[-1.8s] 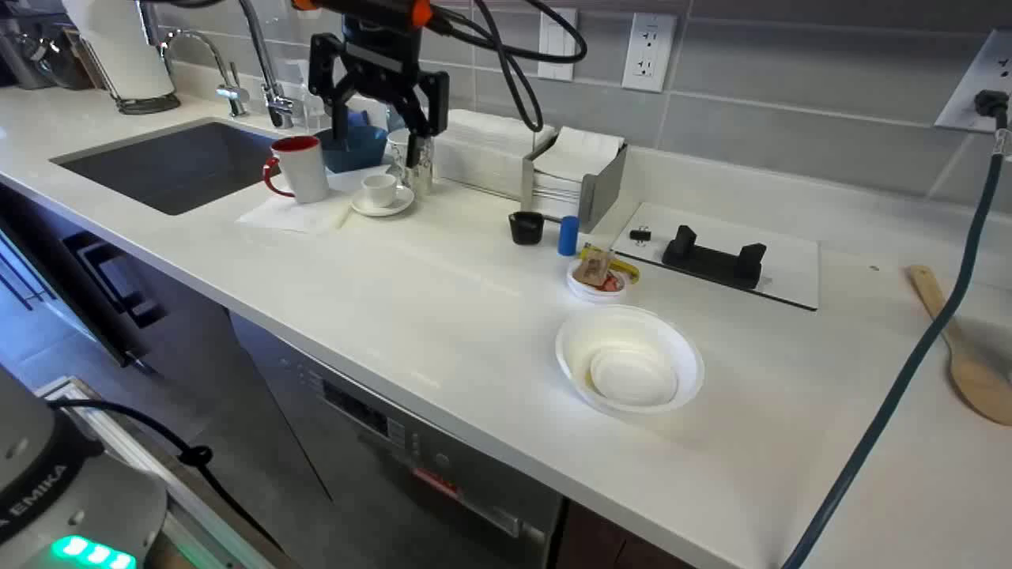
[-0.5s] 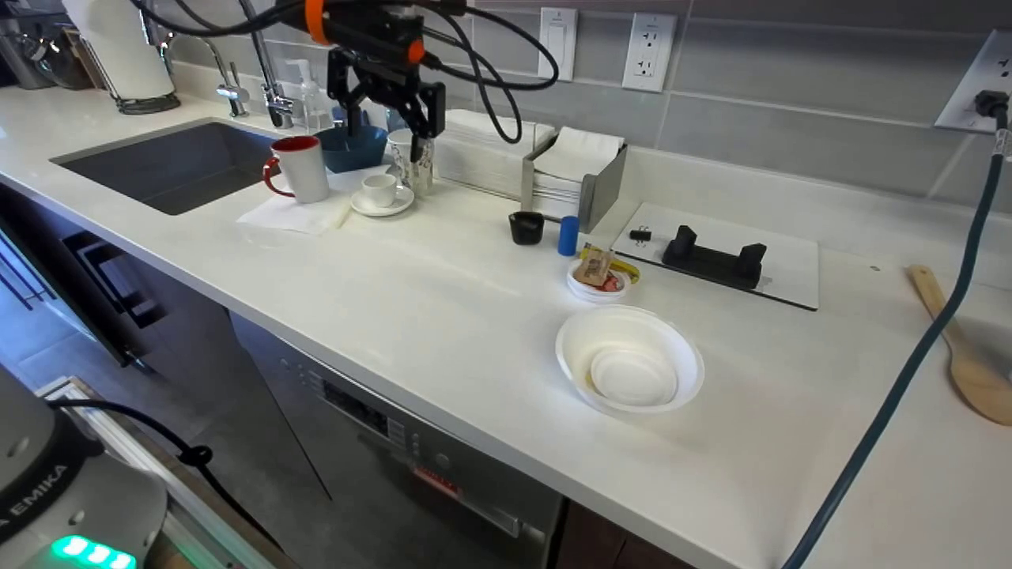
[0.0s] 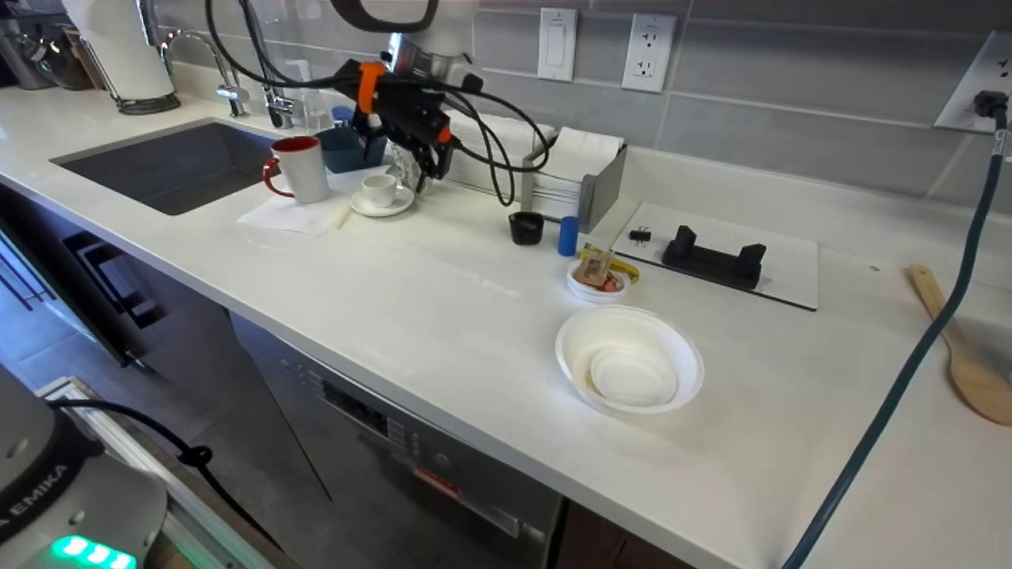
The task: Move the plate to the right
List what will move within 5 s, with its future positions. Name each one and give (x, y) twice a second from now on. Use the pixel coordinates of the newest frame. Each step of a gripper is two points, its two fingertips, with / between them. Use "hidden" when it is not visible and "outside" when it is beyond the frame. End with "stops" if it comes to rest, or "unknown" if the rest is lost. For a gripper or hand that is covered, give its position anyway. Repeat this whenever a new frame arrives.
gripper: (419, 190)/(372, 163) (433, 210)/(392, 181) (433, 216)/(393, 189) (433, 218)/(394, 191) (432, 219)/(399, 192) (424, 217)/(401, 199) (418, 214)/(402, 202) (408, 211)/(397, 203) (402, 205)/(398, 203) stops

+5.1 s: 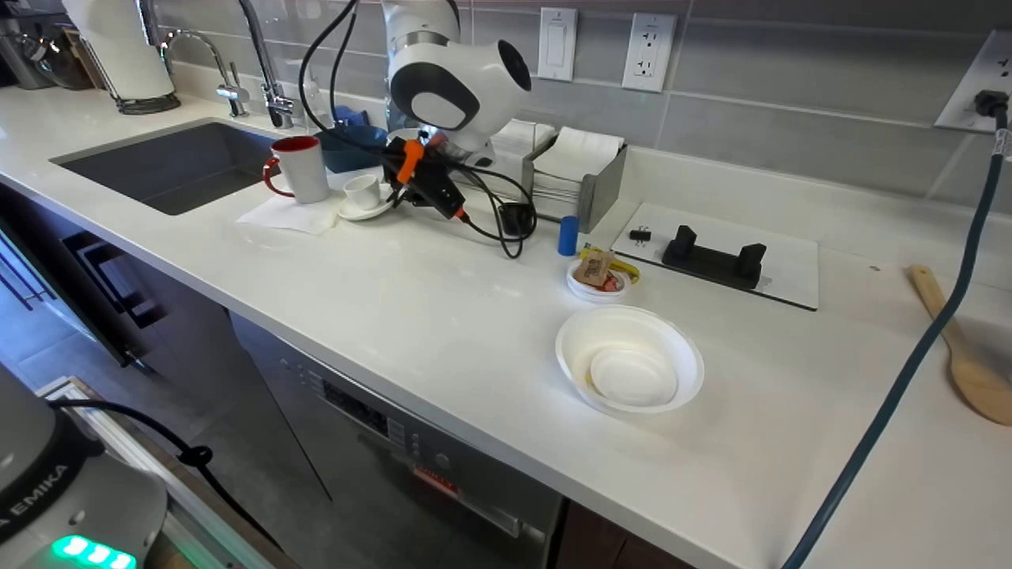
small white saucer: (365, 204) (358, 193) (367, 175) hidden hidden hidden hidden hidden hidden hidden hidden
small white cup: (364, 191) (356, 180) (365, 161) hidden hidden hidden hidden hidden hidden hidden hidden
gripper: (394, 206)/(391, 202) (388, 199)/(384, 195) (396, 189)/(393, 185) (417, 200)/(416, 194) (461, 222)/(461, 217) (470, 232)/(470, 227) (470, 233)/(470, 227) (471, 240)/(471, 235) (476, 245)/(475, 240) (481, 249)/(481, 244) (484, 256)/(482, 233)

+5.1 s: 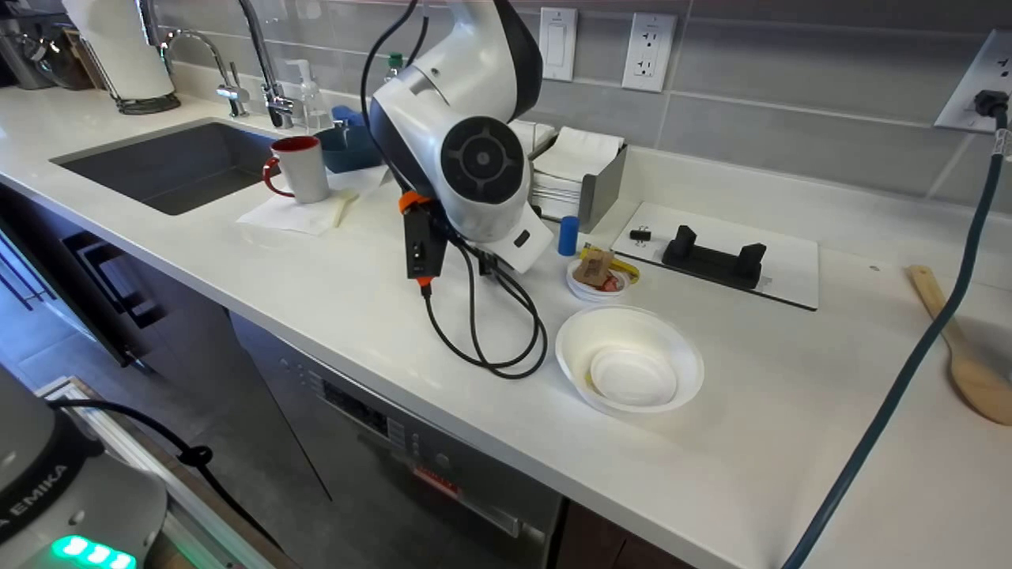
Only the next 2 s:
gripper: (484, 256)/(482, 227) (482, 267)/(479, 215) (479, 276)/(479, 224) (446, 286)/(440, 230) (451, 219)/(429, 172)

